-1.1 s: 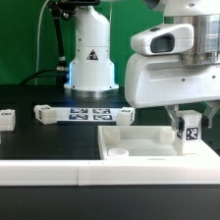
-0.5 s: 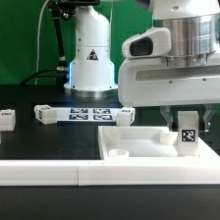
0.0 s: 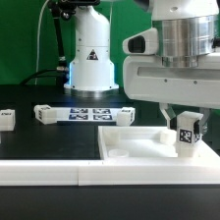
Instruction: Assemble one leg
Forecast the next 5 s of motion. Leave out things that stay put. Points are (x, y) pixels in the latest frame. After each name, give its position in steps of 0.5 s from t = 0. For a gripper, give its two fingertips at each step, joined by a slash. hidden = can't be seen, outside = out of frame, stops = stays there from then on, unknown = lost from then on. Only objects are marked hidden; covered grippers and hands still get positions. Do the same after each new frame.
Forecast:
gripper: (178, 130)/(196, 133) (179, 128)/(193, 133) (180, 128)/(189, 134) (181, 126)/(192, 137) (175, 123)/(206, 134) (177, 125)/(218, 130) (170, 128)/(213, 127) (179, 128)/(206, 126) (182, 127)/(202, 127) (182, 126)/(199, 129) (184, 124)/(195, 130)

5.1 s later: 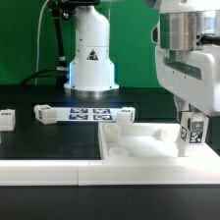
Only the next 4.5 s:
white table leg with tags: (193, 136) (192, 136) (191, 137) (190, 137) (190, 137) (190, 137) (187, 136) (186, 136) (175, 135) (175, 135)
white square tabletop: (150, 144) (149, 145) (149, 145) (149, 146) (149, 146) (149, 146) (147, 145) (146, 145) (140, 143) (140, 144)
gripper: (185, 123)/(194, 129) (186, 123)/(191, 129) (183, 121)/(196, 134) (177, 122)/(204, 133) (172, 121)/(212, 129) (170, 123)/(213, 126) (176, 125)/(201, 126) (177, 125)/(197, 126) (164, 123)/(182, 126) (153, 122)/(192, 129)

